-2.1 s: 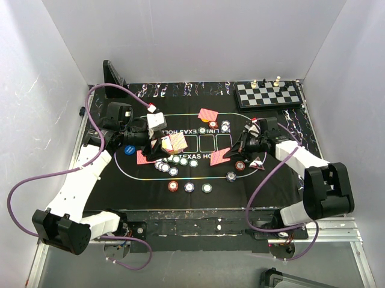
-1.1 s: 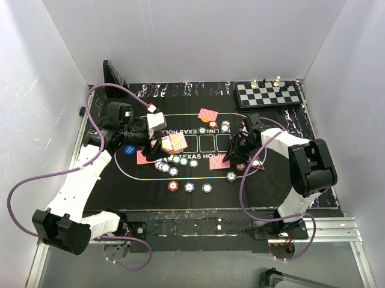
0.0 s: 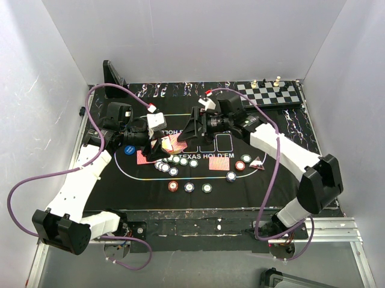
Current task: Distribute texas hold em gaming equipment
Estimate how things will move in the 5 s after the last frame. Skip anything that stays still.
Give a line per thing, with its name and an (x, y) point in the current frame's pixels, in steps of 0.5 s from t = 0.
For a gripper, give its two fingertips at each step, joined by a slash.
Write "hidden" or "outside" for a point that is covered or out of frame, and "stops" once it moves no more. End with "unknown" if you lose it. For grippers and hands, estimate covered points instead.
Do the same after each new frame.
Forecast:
red-backed playing card: (177, 142) (177, 142) (180, 142) (187, 140) (195, 137) (201, 126) (174, 128) hidden hidden (145, 158) (144, 160)
right gripper: (177, 139)/(185, 148) (172, 141)/(179, 146) (178, 141)/(179, 143) (187, 138)/(188, 140) (195, 135)/(196, 137) (202, 124)/(203, 126) (173, 127)/(175, 129) (153, 139)/(155, 140) (151, 142)/(153, 144) stops

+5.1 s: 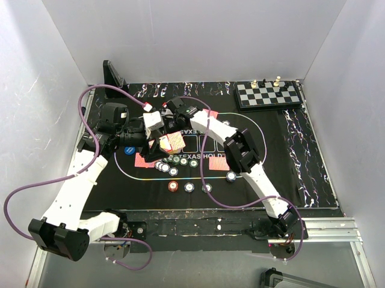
red-backed playing card: (175, 141) (175, 142) (176, 144) (176, 144) (176, 144) (177, 143) (180, 143) (187, 139) (201, 127) (211, 106) (212, 106)
right gripper: (149, 142)/(155, 146) (171, 124)/(179, 130) (188, 120)/(197, 129) (173, 142)/(182, 150) (171, 144)/(176, 148) (174, 142)/(175, 144) (179, 140)/(180, 142) (187, 136)/(188, 138) (203, 123)/(205, 124) (213, 104)/(214, 105) (215, 101)/(219, 104)

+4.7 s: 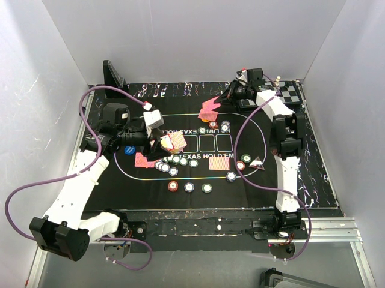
red-backed playing card: (212, 103) (212, 107) (212, 111) (212, 113) (212, 113) hidden (212, 113) (212, 113) hidden (212, 113) (212, 113)
right gripper: (214, 102)/(215, 103) (216, 100)/(222, 104) (219, 98)/(229, 105) (210, 106)/(222, 114) (184, 131)/(192, 139) (170, 140)/(181, 149) (170, 142)/(178, 148) (176, 140)/(178, 141) (182, 136)/(185, 139) (182, 135)/(189, 142) (174, 142)/(183, 148)

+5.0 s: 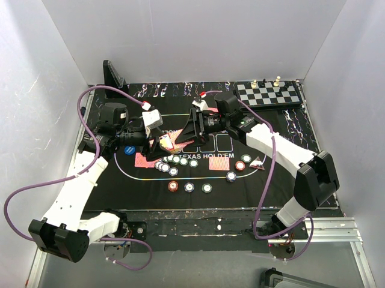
red-backed playing card: (181, 139) (183, 136) (187, 132) (202, 132) (213, 145) (218, 159) (222, 160) (219, 160) stops
right gripper: (174, 142)/(183, 148) (181, 139)/(185, 143) (188, 135)/(190, 137) (203, 135)/(204, 136) (213, 148)/(214, 149) (218, 160)/(220, 161) (223, 160)/(229, 163) (226, 153)/(237, 156) (205, 135)/(214, 141) (180, 134)/(189, 142) (172, 140)/(180, 146)

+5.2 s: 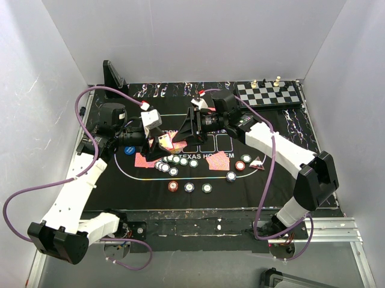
card deck in box: (169, 142) (169, 142) (169, 142) (168, 144) (166, 148) (163, 153) (163, 155) (163, 155) (163, 155) (163, 154) (165, 151)
red-backed playing card: (177, 140) (184, 139) (194, 136) (199, 131) hidden hidden hidden hidden hidden hidden (179, 135)
red-backed playing card: hidden hidden (177, 140) (176, 141) (174, 145) (172, 150) (172, 152) (172, 152) (172, 152) (172, 151) (173, 148)
left gripper: (171, 154)/(164, 134) (171, 154)/(164, 134) (171, 154)/(164, 134) (170, 156)/(163, 135) (168, 161)/(161, 140) (166, 165)/(159, 144) (166, 168)/(159, 146) (166, 168)/(159, 146) (166, 168)/(159, 146) (166, 166)/(159, 145) (167, 163)/(160, 142)
right gripper: (172, 140)/(179, 146) (183, 137)/(184, 139) (194, 135)/(195, 137) (195, 127)/(196, 129) (183, 124)/(185, 125) (171, 120)/(174, 121) (165, 141)/(167, 142) (162, 148)/(164, 149) (160, 148)/(166, 150) (162, 139)/(171, 140) (183, 109)/(193, 113)

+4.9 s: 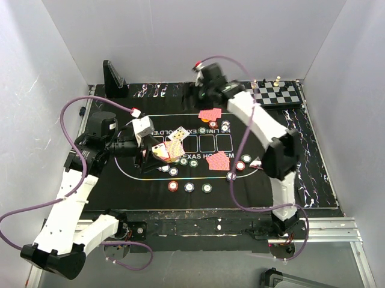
red-backed playing card: (173, 149) (175, 145) (176, 144) (176, 143) (180, 142) (189, 139) (194, 126) (198, 113) hidden hidden hidden
right gripper: (183, 107)/(194, 110) (181, 125)/(191, 131) (174, 137)/(185, 144) (170, 143)/(177, 148) (176, 141)/(177, 143) (187, 138)/(188, 139) (192, 124)/(193, 126) (197, 110)/(198, 112) (182, 116)/(185, 117) (171, 133)/(173, 134) (165, 144)/(167, 146)

